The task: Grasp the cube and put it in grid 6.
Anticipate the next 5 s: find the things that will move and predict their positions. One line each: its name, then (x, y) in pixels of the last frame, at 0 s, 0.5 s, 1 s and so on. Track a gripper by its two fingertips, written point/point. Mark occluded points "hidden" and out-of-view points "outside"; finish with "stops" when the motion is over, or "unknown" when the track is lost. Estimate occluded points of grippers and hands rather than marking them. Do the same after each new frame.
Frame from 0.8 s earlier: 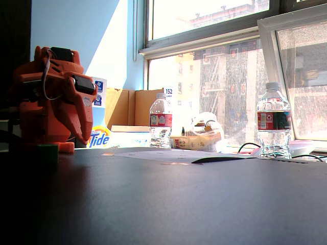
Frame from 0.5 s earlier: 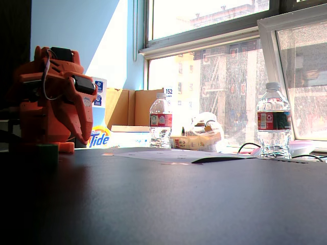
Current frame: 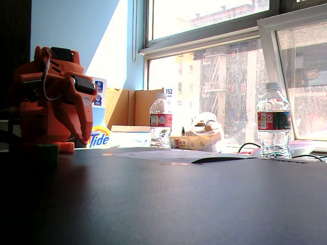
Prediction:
green cube: (48, 155) (48, 155) (48, 155) (48, 155) (48, 155) (48, 154) (49, 150) (51, 146) (69, 140) (112, 131) (155, 122)
orange robot gripper: (86, 144)/(86, 141) (86, 144)/(86, 141) (83, 140)/(84, 137) (78, 134)/(80, 129) (61, 137)/(67, 129) (47, 143)/(55, 134) (46, 145)/(53, 139) (46, 148)/(52, 144) (62, 146)/(70, 144) (105, 137)/(117, 135) (148, 128)/(164, 126)

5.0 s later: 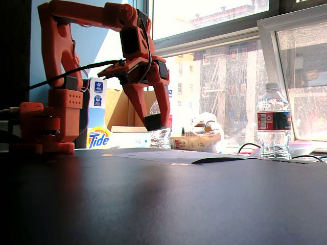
green cube: (155, 122) (153, 134) (152, 141) (156, 151) stops
orange robot gripper: (148, 128)/(164, 126) (146, 139)/(162, 139) (145, 146)/(161, 146) (141, 146)/(178, 140) (125, 89)/(132, 85) (100, 116)/(104, 112) (75, 143)/(76, 139) (74, 152)/(75, 148) (76, 151)/(76, 147) (77, 144)/(78, 141) (77, 144)/(78, 141)

